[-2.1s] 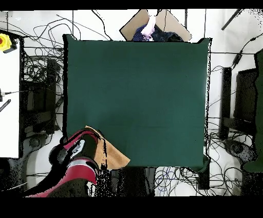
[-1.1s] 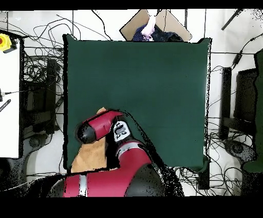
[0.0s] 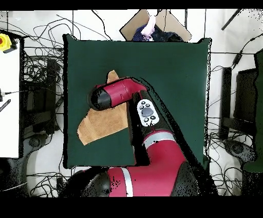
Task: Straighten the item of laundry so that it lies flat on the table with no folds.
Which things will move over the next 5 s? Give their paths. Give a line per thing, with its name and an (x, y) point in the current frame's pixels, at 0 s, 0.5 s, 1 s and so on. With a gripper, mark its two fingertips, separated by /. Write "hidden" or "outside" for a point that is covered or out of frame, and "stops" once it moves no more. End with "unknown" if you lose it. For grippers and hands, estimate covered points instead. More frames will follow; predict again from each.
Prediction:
robot gripper: (111, 84)/(115, 83) (104, 89)/(113, 86) (95, 98)/(104, 94) (92, 112)/(101, 109) (90, 123)/(100, 121) (100, 119)/(110, 119) (110, 114)/(121, 115) (116, 111)/(126, 112) (118, 110)/(128, 111) (119, 110)/(125, 111) (119, 110)/(123, 110)

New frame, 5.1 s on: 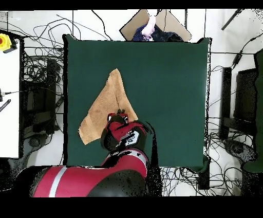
orange towel: (109, 111) (109, 111) (118, 111) (140, 115) (150, 117) (150, 116) (149, 116) (150, 115) (151, 115) (151, 115) (158, 113)
robot gripper: (120, 110)/(123, 110) (120, 109)/(124, 110) (131, 109)/(135, 110) (157, 116)/(161, 117) (168, 115)/(171, 115) (167, 113)/(170, 113) (166, 112)/(169, 112) (167, 112)/(170, 112) (168, 111)/(172, 111) (170, 110)/(173, 110) (178, 110)/(181, 109)

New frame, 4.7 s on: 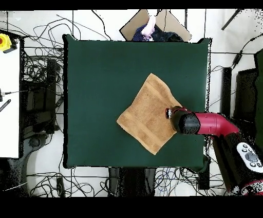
orange towel: (152, 114) (161, 113) (168, 112) stops
robot gripper: (171, 109)/(175, 109) (182, 110)/(185, 109) (188, 110)/(194, 109) (183, 111)/(192, 109) (172, 113)/(181, 110) (156, 115)/(164, 113) (151, 122)/(158, 121) (150, 126)/(154, 126) (149, 127)/(152, 127) stops

